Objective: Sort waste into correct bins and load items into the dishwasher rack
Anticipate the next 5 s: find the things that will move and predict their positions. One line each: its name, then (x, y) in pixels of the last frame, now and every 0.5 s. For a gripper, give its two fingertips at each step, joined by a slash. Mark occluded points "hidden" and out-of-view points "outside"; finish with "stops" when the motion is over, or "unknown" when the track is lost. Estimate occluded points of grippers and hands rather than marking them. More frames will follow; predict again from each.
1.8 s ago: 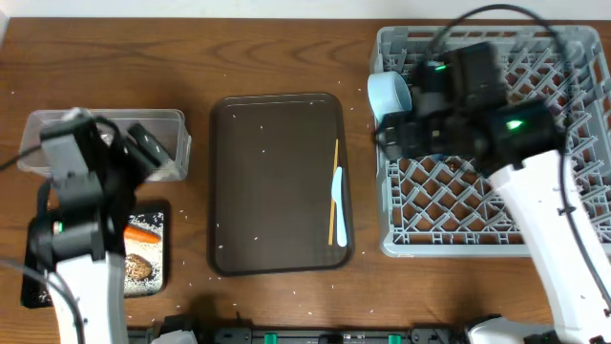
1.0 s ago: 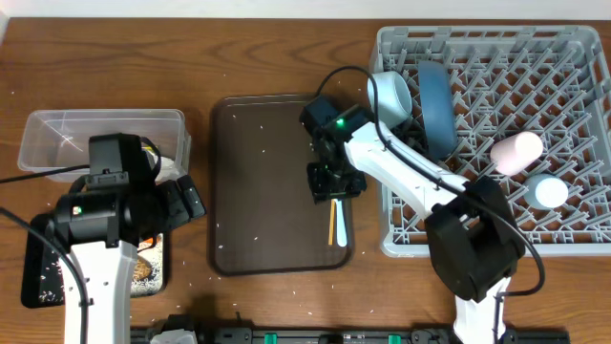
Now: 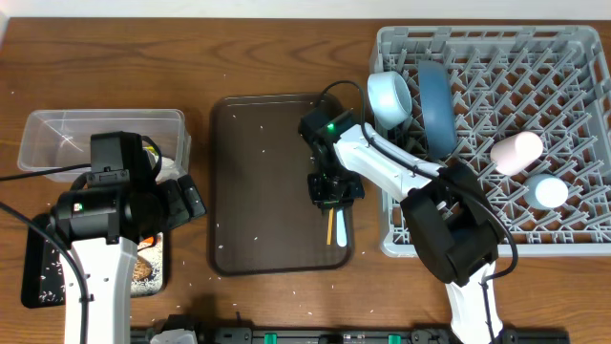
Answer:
light blue plastic knife: (339, 204) (339, 204) (340, 205) (339, 206) (338, 207) (340, 207) (341, 208) (342, 208) (342, 203) (368, 178) (404, 171)
robot's right gripper: (326, 211)/(332, 210) (330, 207)/(340, 205) (333, 213)/(345, 212) (330, 217)/(344, 215) (326, 217)/(340, 216) (328, 212)/(331, 212) (339, 214)/(343, 214) (341, 215)/(341, 215) (342, 208)/(342, 208) (371, 182)/(371, 182) (412, 175)/(412, 175)

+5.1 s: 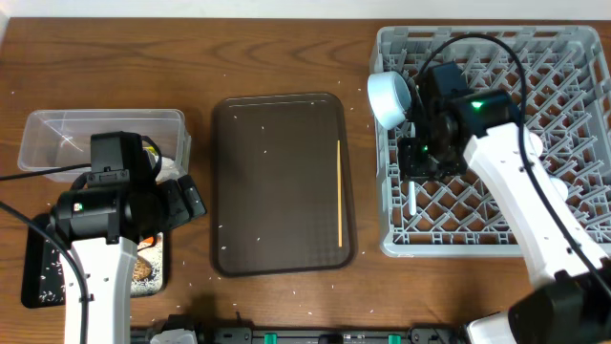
light blue plastic knife: (411, 169) (396, 184) (399, 177) stops
wooden chopstick: (339, 193) (339, 193) (339, 193) (338, 194) (336, 195) (335, 195) (329, 198) (341, 200) (362, 200) (389, 202) (407, 205)
dark blue dish: (436, 109) (415, 101) stops
robot's right gripper: (410, 174)/(410, 174) (391, 178)/(405, 178) (347, 178)/(360, 175) (340, 202)/(349, 199) (327, 193)/(339, 189) (325, 203)/(337, 201) (328, 201)/(328, 201) (333, 188)/(333, 188) (364, 197)/(364, 197) (387, 200)/(387, 200) (415, 205)/(415, 205)

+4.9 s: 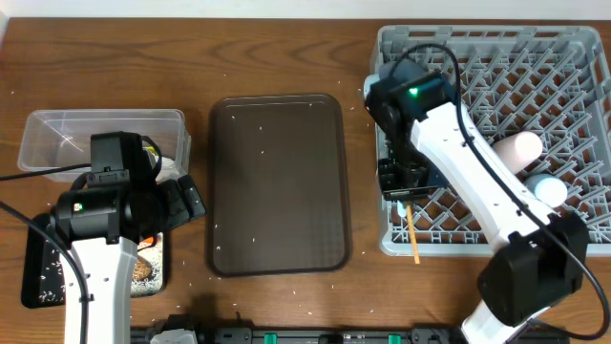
wooden chopstick: (409, 205) (403, 202) (397, 199) (394, 201) stops
robot's right gripper: (409, 205)/(409, 205) (410, 208)/(410, 208) (397, 195)/(397, 195) (394, 195)/(405, 195) (378, 132)/(396, 129) (414, 156)/(476, 133) (456, 175)/(528, 158) (502, 162)/(577, 167) (473, 188)/(532, 193) (455, 188)/(509, 191) (451, 193)/(503, 196)

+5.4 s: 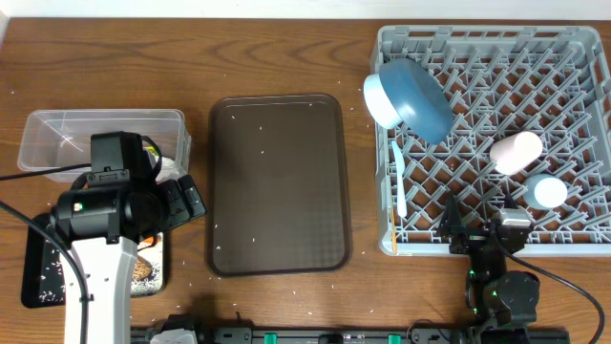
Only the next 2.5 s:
robot's left gripper: (150, 224)/(198, 201) (141, 188)/(195, 176) (157, 204)/(209, 200) (170, 200)/(219, 198) stops

